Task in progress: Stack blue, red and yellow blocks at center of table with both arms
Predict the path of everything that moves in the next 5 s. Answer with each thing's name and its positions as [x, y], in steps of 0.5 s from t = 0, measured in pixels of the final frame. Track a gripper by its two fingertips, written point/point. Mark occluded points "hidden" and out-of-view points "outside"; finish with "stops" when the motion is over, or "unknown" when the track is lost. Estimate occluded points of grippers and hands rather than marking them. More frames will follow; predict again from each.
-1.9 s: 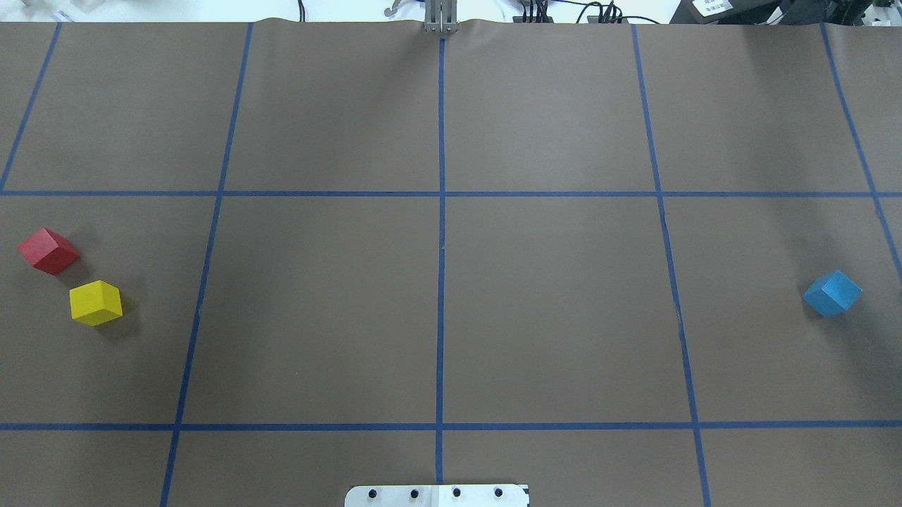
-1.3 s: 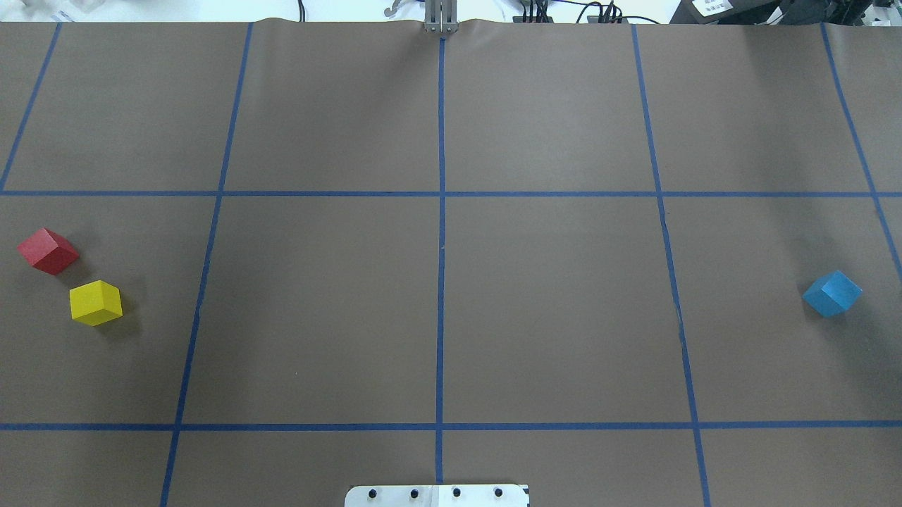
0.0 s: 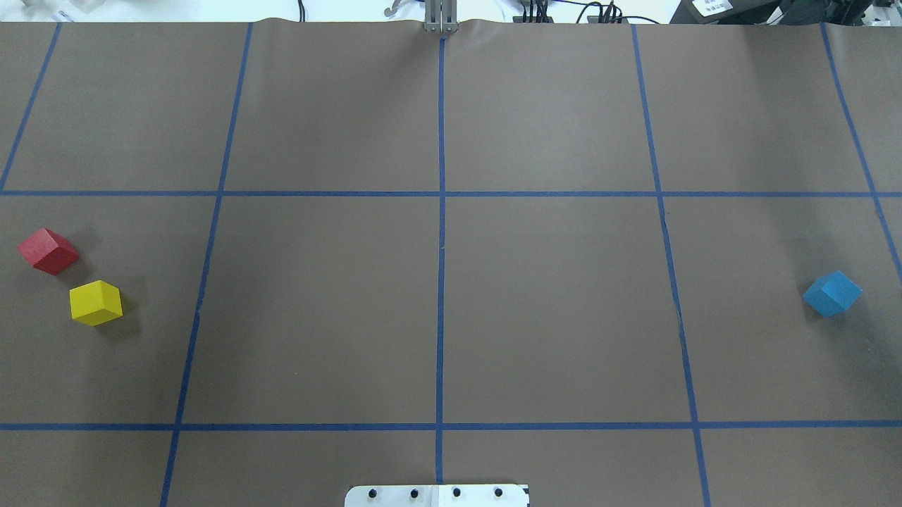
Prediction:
blue block: [833, 293] [833, 293] [831, 293] [830, 294] [830, 296] [827, 293] [810, 282] [734, 225] [598, 227] [463, 229] [439, 237]
robot's right gripper: outside [881, 238]/outside [843, 293]/[884, 278] [821, 324]/[854, 303] [827, 322]/[852, 299] [819, 312]/[842, 290] [802, 294]/[821, 276] [717, 235]/[742, 223] [544, 219]/[573, 217] [437, 227]/[466, 228] [426, 238]/[454, 241]

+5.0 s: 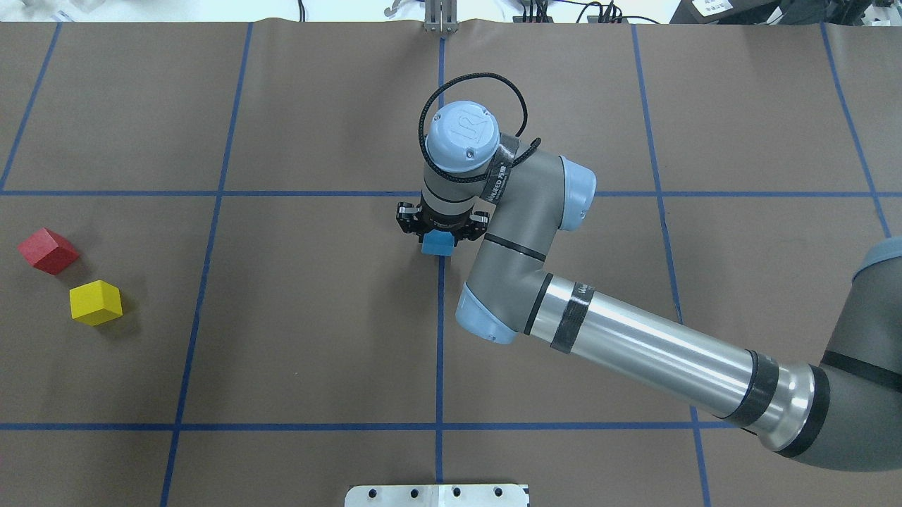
red block: [49, 251] [49, 251] [49, 251] [49, 251] [49, 251] [49, 251] [49, 251] [49, 251] [51, 251] [66, 243] [99, 225]
robot's left gripper: outside outside outside outside outside outside outside/[22, 263] [2, 233]/[29, 265] [21, 236]/[49, 265] [42, 240]/[69, 270] [62, 248]/[78, 265]
robot's right gripper: [426, 238]/[454, 241] [429, 240]/[458, 243] [429, 241]/[460, 243] [414, 230]/[465, 232] [442, 212]/[495, 217] [467, 218]/[519, 223] [481, 221]/[533, 227] [488, 222]/[539, 228] [494, 226]/[545, 231] stops

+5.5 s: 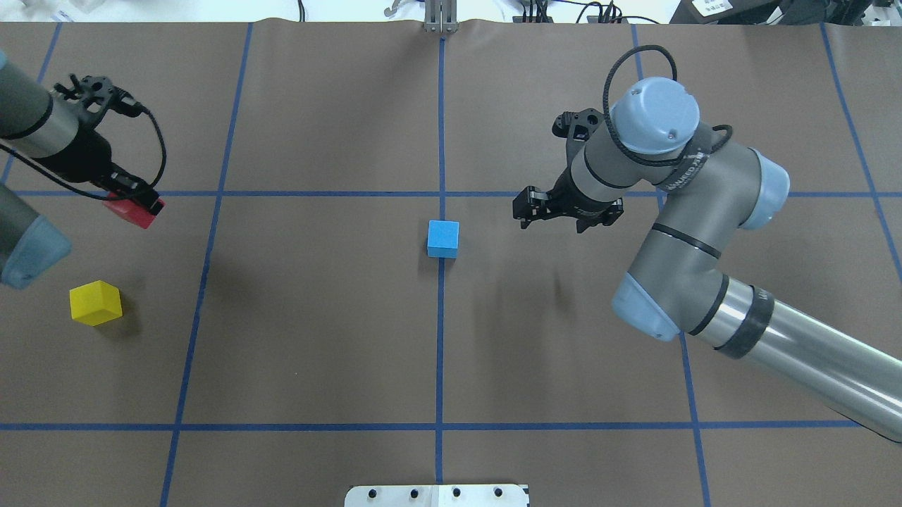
red block: [133, 207] [278, 219] [406, 231] [433, 229] [438, 228] stops
robot's left gripper: [135, 202]/[159, 214] [287, 223]/[318, 227] [397, 228]/[428, 230] [424, 227]/[455, 229] stops
robot's right gripper: [529, 224]/[580, 227] [638, 213]/[688, 214] [705, 212]/[756, 211] stops

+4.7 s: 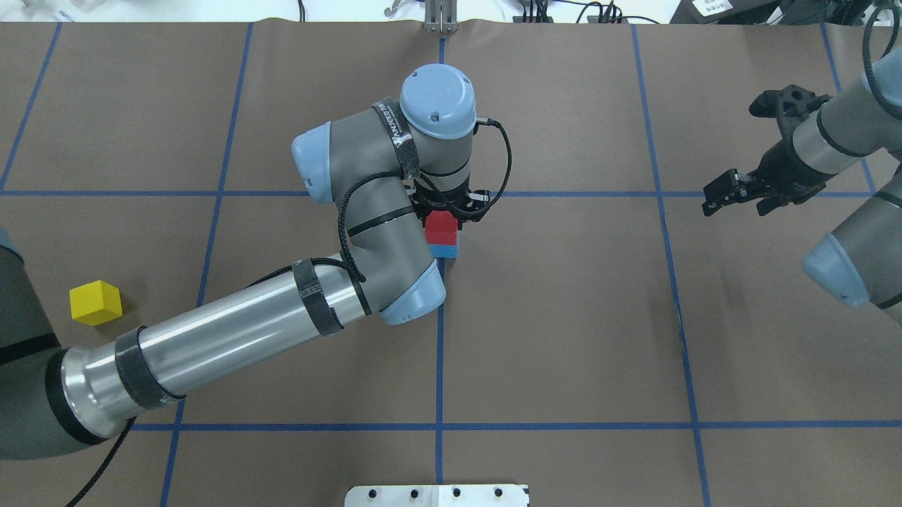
robot's left gripper: [428, 224]/[458, 227] [429, 226]/[458, 229] [428, 226]/[458, 229] [419, 221]/[471, 226] [377, 224]/[434, 229] [183, 258]/[239, 262] [46, 286]/[104, 284] [43, 284]/[102, 275] [52, 282]/[109, 270] [62, 291]/[118, 279] [75, 302]/[123, 292]

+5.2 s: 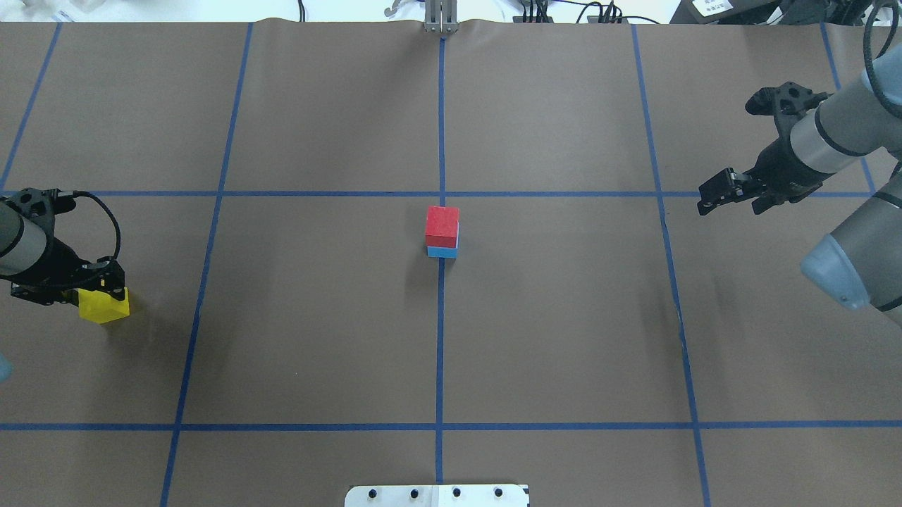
yellow block: [103, 301] [149, 288] [256, 255] [387, 215] [410, 215] [432, 215] [436, 215] stops
robot's left gripper: [93, 308]/[127, 300] [168, 275]/[200, 268] [316, 227]/[350, 225] [398, 208]/[431, 208] [411, 217]/[444, 218] [418, 216]/[450, 216] [421, 216]/[454, 215] stops

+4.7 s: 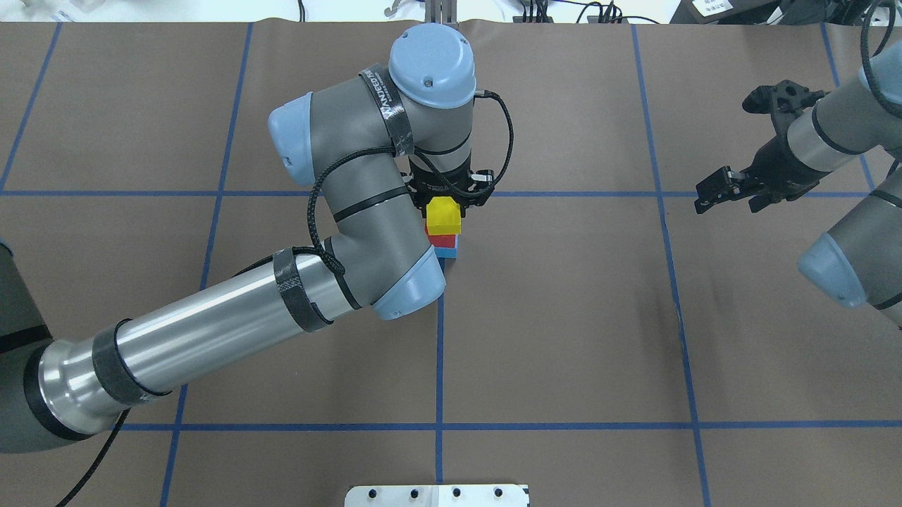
robot's left gripper: [428, 214]/[460, 213] [427, 214]/[460, 214] [426, 214]/[459, 215] [427, 215]/[460, 215] [427, 215]/[460, 215] [420, 212]/[466, 212] [417, 207]/[476, 207] [297, 201]/[360, 206] [40, 153]/[100, 175] outside outside
robot's right gripper: [699, 209]/[749, 208] [699, 209]/[750, 208] [699, 209]/[750, 208] [699, 209]/[750, 208] [699, 210]/[750, 208] [699, 210]/[750, 208] [699, 210]/[749, 208] [721, 192]/[772, 193] [823, 172]/[876, 173] outside outside

